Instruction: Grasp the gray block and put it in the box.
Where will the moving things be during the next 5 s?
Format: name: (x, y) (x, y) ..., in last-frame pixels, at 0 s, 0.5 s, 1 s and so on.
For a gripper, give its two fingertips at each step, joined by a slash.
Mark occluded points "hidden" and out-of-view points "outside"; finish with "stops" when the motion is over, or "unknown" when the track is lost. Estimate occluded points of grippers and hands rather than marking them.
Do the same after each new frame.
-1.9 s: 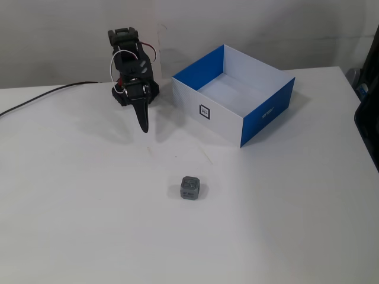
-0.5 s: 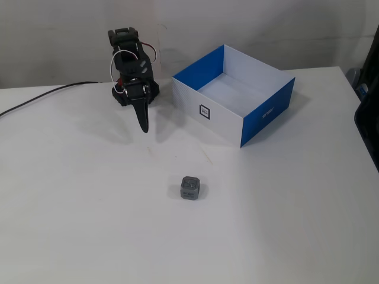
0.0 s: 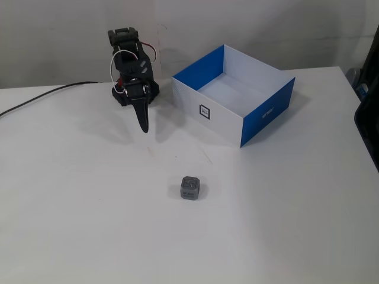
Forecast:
black robot gripper: (145, 132)/(146, 132) (147, 132)/(148, 132) (149, 131)/(150, 131) (150, 130)/(151, 130) (146, 125)/(150, 123) (142, 121)/(150, 119) (135, 120)/(151, 117) (133, 125)/(153, 122) (137, 138)/(158, 135) (159, 148)/(179, 143) (175, 156)/(195, 151)

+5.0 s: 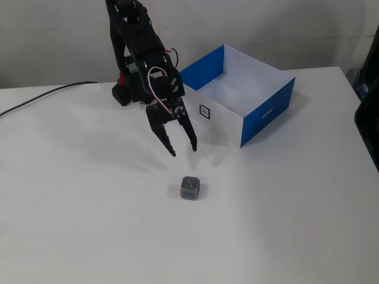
gray block: (190, 188) (190, 188) (190, 188) (190, 188) (186, 190) (184, 192) (181, 192) (172, 193) (163, 188) (156, 164) (173, 138)
black robot gripper: (175, 156)/(195, 151) (173, 164)/(193, 161) (174, 173)/(195, 171) (176, 179)/(198, 178) (176, 183)/(198, 182) (174, 187)/(199, 187) (170, 194)/(195, 196) (162, 194)/(184, 197) (154, 189)/(173, 193) (148, 164)/(167, 169) (164, 138)/(183, 142)

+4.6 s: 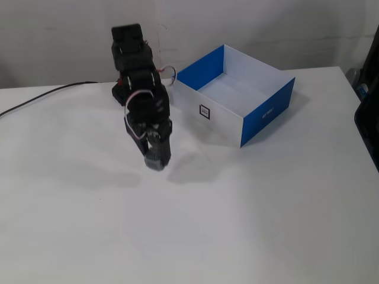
gray block: (155, 159) (177, 133) (199, 106) (220, 79) (224, 57) (220, 67) (220, 97) (223, 99) stops
black robot gripper: (147, 159)/(165, 164) (168, 133)/(187, 136) (190, 107)/(209, 108) (211, 82)/(231, 80) (215, 60)/(234, 57) (210, 53)/(229, 48) (204, 60)/(220, 55) (193, 73)/(200, 70) (164, 92)/(168, 90) (148, 103)/(150, 102) (143, 117)/(144, 117)

